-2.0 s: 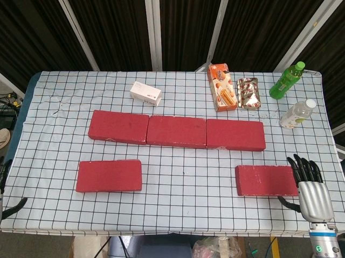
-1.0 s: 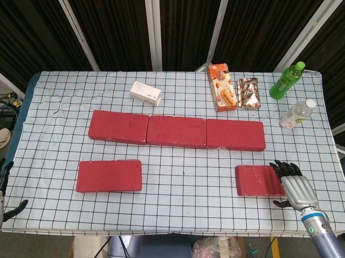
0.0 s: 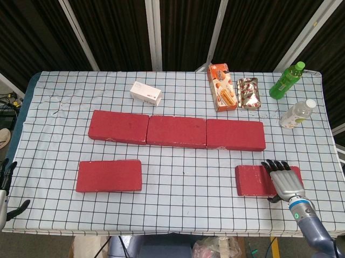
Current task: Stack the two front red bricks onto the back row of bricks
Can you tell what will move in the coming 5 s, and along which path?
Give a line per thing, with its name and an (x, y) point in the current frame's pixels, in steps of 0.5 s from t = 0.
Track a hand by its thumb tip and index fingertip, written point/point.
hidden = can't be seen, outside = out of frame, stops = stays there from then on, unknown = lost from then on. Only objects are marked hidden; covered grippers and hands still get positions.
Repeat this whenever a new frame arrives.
red brick: (269, 181) (269, 181) (269, 181) (270, 178) (262, 161) (231, 141) (216, 133) (216, 129) stops
left hand: (29, 200)/(16, 162) (29, 200)/(17, 162) (30, 201)/(18, 162) (30, 201)/(17, 163) (28, 200)/(15, 162) (26, 199)/(11, 160) stops
right hand: (268, 199)/(262, 163) (268, 197)/(263, 162) (268, 197)/(263, 163) (267, 195)/(263, 161) (260, 178)/(255, 143) (231, 157)/(225, 121) (214, 148)/(209, 114) (214, 143)/(210, 110) stops

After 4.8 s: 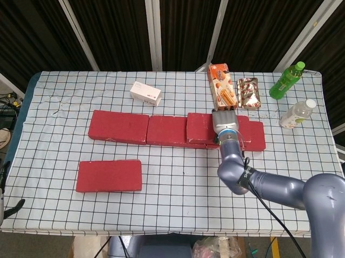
left hand: (24, 200)/(10, 161) (24, 200)/(10, 161) (24, 199)/(10, 161) (24, 200)/(10, 162) (25, 200)/(11, 162) (27, 199)/(14, 161) (36, 197)/(26, 159) (58, 194)/(55, 155) (80, 192)/(85, 154) (94, 192)/(102, 156) (100, 192)/(108, 156)
right hand: (215, 142)/(213, 111) (212, 142)/(211, 111) (211, 142)/(210, 110) (211, 142)/(209, 110) (213, 142)/(212, 108) (230, 144)/(229, 106) (261, 157)/(266, 116) (272, 184)/(279, 144) (279, 195)/(287, 155) (280, 195)/(289, 155) (282, 195)/(291, 155)

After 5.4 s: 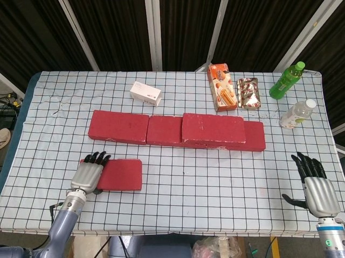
red brick: (110, 175) (110, 174) (112, 169) (115, 154) (122, 131) (135, 120) (144, 120) (148, 121) (150, 122) stops
left hand: (102, 191)/(110, 156) (102, 190)/(110, 156) (103, 185)/(111, 152) (107, 170)/(114, 136) (114, 146)/(121, 113) (127, 134)/(135, 102) (136, 133)/(144, 102) (140, 134)/(147, 103) (142, 135)/(149, 104) (143, 136)/(151, 105) (144, 136)/(152, 103)
right hand: (282, 195)/(292, 155) (283, 195)/(292, 156) (282, 195)/(291, 156) (284, 193)/(294, 154) (289, 191)/(300, 153) (291, 189)/(304, 152) (292, 189)/(305, 152) (293, 189)/(307, 152) stops

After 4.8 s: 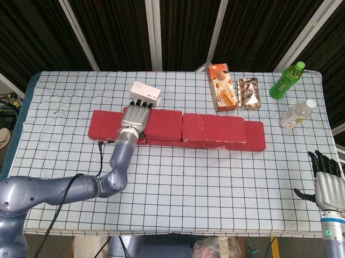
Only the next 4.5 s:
left hand: (144, 137)/(151, 104) (144, 136)/(153, 102) (111, 133)/(116, 98) (94, 139)/(100, 109) (105, 146)/(111, 115) (113, 147)/(120, 117) (115, 147)/(123, 117) (116, 148)/(124, 118) (106, 146)/(111, 113) (57, 174)/(53, 137)
right hand: (294, 189)/(309, 152) (295, 189)/(309, 153) (295, 190)/(310, 153) (293, 190)/(307, 153) (293, 190)/(306, 153) (293, 190)/(306, 153) (293, 190)/(307, 153) (293, 190)/(307, 153) (292, 190)/(306, 153) (287, 192)/(298, 155)

